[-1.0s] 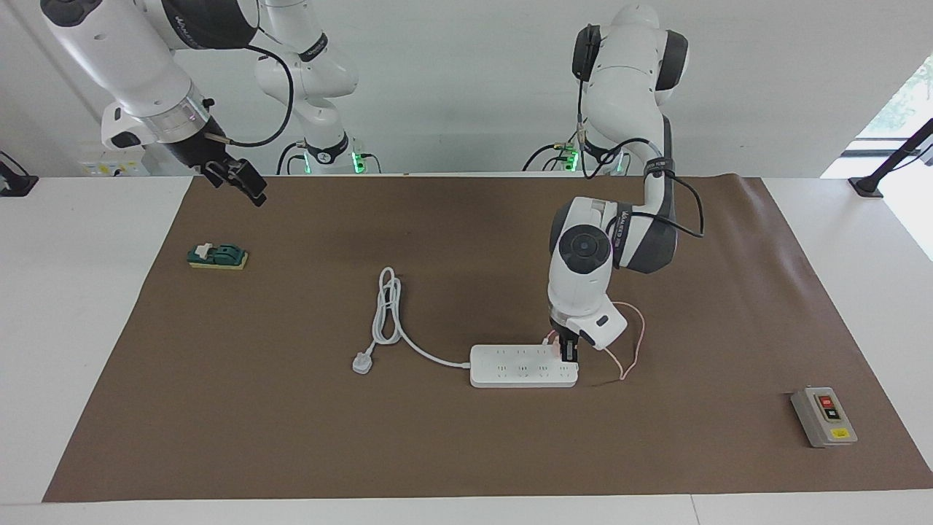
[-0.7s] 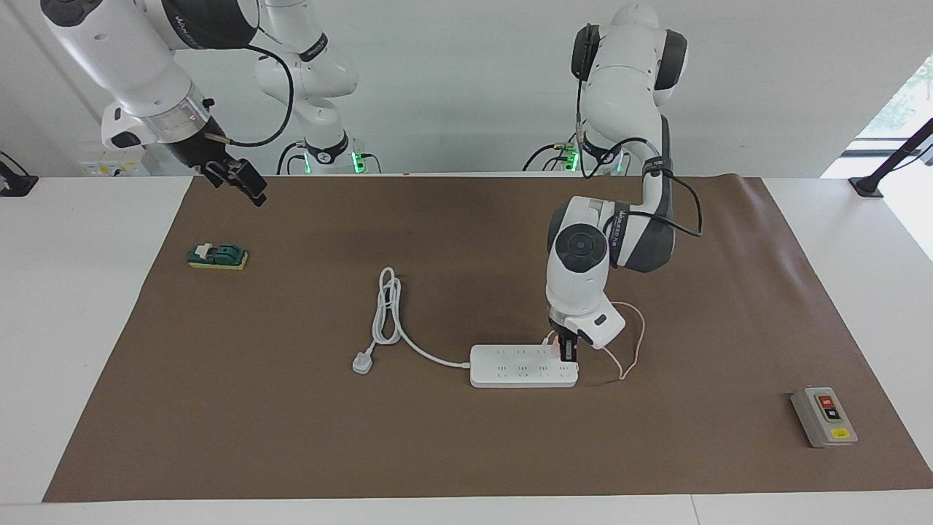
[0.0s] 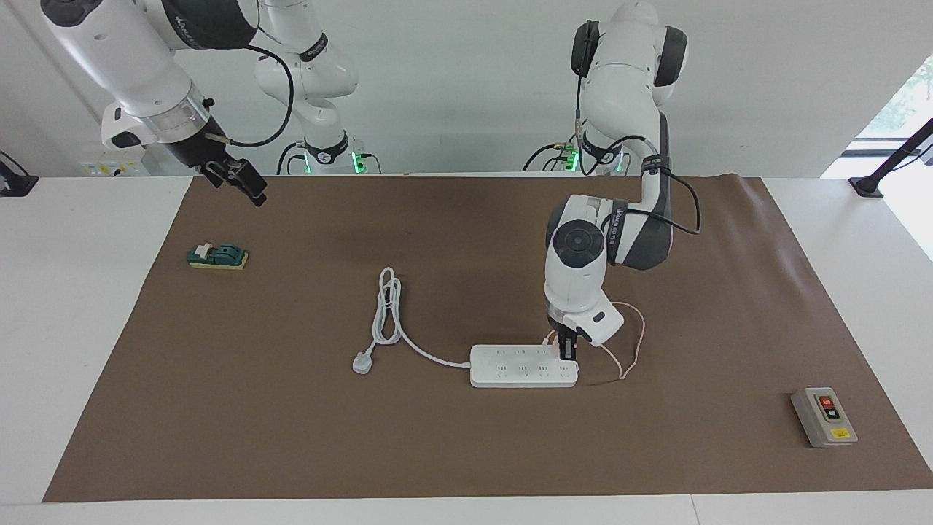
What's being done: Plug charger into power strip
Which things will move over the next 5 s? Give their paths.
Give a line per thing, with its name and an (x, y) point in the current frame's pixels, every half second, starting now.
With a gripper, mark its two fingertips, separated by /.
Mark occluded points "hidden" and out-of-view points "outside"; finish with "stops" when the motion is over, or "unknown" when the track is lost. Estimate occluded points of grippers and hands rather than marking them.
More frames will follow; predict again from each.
robot's left gripper: (566, 352)/(565, 339) (566, 352)/(565, 339) (566, 352)/(565, 339) (566, 352)/(566, 339) (566, 353)/(565, 341) (566, 361)/(565, 331) (567, 364)/(565, 325) (596, 340)/(598, 301) (625, 305)/(631, 267) (729, 263)/(753, 237) (753, 205)/(790, 191)
robot's right gripper: (221, 184)/(260, 201) (215, 186)/(256, 201) (199, 200)/(249, 203) stops

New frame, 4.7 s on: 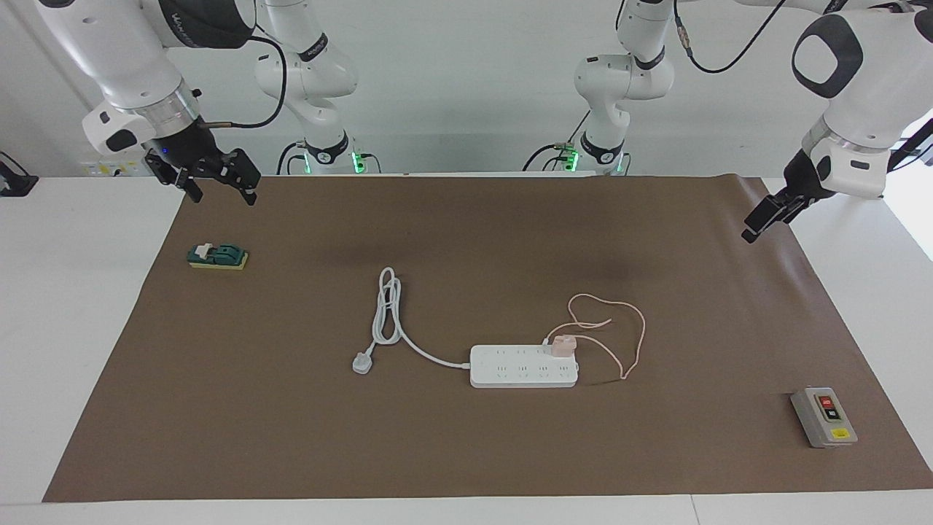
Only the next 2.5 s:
robot's left gripper: (749, 241)/(782, 222) (756, 181)/(794, 169) (723, 184)/(763, 174) (689, 196)/(732, 192) (696, 193)/(745, 192) (698, 191)/(746, 189)

